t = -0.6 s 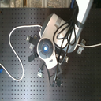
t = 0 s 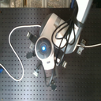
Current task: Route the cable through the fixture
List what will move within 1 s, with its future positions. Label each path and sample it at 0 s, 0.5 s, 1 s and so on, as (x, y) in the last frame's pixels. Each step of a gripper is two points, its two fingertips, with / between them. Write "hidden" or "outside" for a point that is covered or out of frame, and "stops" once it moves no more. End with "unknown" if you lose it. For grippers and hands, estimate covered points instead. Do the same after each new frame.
robot's right gripper: (48, 51)/(47, 50) (47, 49)/(47, 48) (47, 48)/(47, 47)

